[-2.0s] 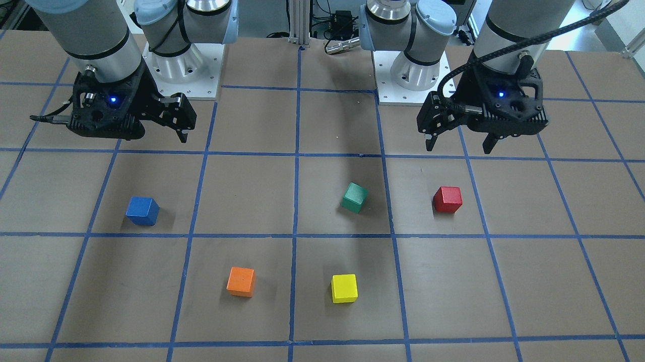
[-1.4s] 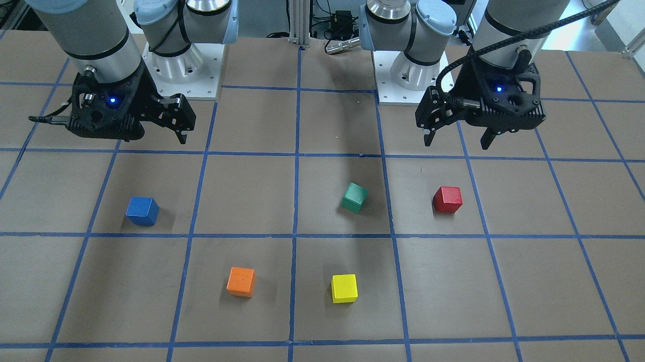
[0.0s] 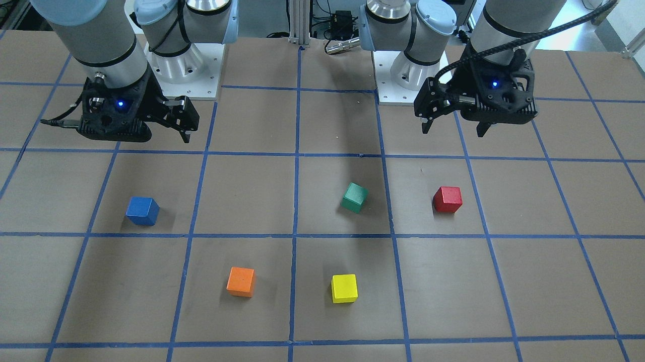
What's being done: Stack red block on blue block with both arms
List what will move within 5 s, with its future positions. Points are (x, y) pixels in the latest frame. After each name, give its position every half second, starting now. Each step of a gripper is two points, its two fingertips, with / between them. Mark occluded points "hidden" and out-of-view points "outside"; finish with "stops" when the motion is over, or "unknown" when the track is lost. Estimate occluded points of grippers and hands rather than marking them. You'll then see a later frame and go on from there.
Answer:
red block: (447, 199) (447, 199) (447, 199) (447, 199) (447, 199) (450, 203) (422, 204) (375, 207) (319, 212) (300, 220) (296, 230)
robot's left gripper: (482, 133)/(434, 130) (494, 162)/(455, 160) (471, 181)/(437, 178) (464, 193)/(432, 187) (460, 198)/(433, 195) (463, 201)/(444, 200) (442, 200)/(420, 198) (384, 208)/(361, 207) (326, 215)/(303, 214) (310, 223)/(289, 221) (308, 231)/(284, 229)

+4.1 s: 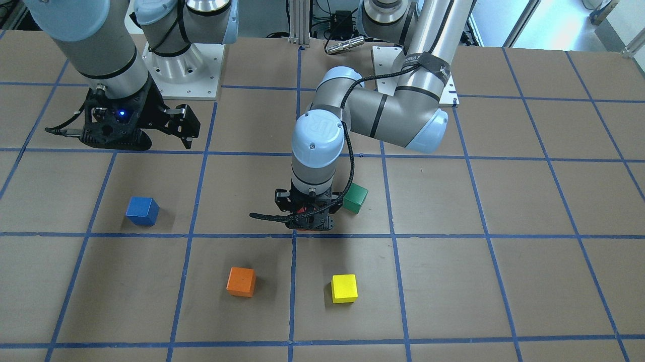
red block: (303, 213) (299, 223) (294, 233) (294, 233) (294, 233) (294, 233) (294, 233) (294, 233) (292, 234) (282, 235) (273, 236)
robot's left gripper: (319, 216)/(297, 215) (307, 227)/(286, 226) (316, 230)/(285, 228) (375, 218)/(334, 213) (447, 190)/(402, 185) (474, 156)/(424, 151) (487, 157)/(434, 153) (490, 142)/(437, 138) (489, 141)/(436, 137) (485, 135)/(433, 131) (483, 131)/(432, 127)
robot's right gripper: (188, 145)/(141, 142) (188, 147)/(141, 145) (187, 146)/(139, 143) (190, 159)/(142, 157) (238, 206)/(193, 207) (287, 231)/(246, 231) (311, 232)/(273, 232) (315, 228)/(278, 228) (313, 227)/(278, 226) (306, 228)/(285, 228) (288, 229)/(265, 228)

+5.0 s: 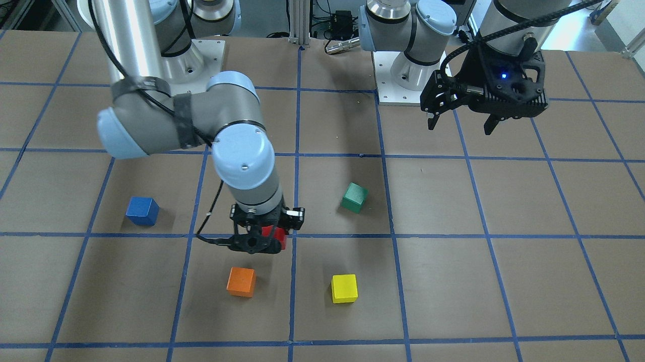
red block: (273, 236) (222, 224) (170, 211) (126, 200) (128, 199) stops
robot's right gripper: (288, 229)/(265, 228) (205, 216)/(180, 214) (152, 198)/(127, 196) (141, 195)/(117, 194) (145, 195)/(122, 194) (145, 193)/(123, 193) (144, 193)/(121, 193) (144, 193)/(122, 193) (145, 194)/(122, 193) (147, 193)/(117, 193) (136, 183)/(93, 182)

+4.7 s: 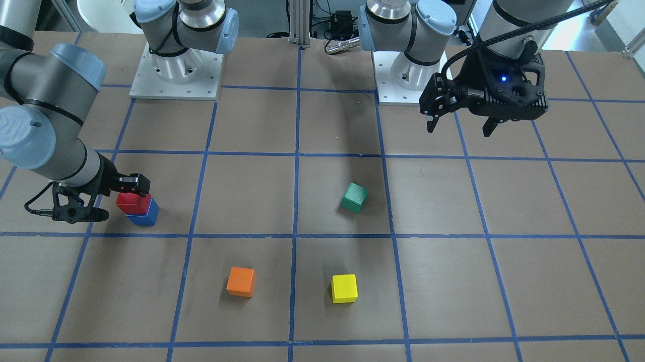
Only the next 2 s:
robot's right gripper: (143, 193)/(112, 192) (127, 169)/(81, 167) (151, 149)/(99, 149) (175, 134)/(124, 135) (182, 128)/(132, 130)

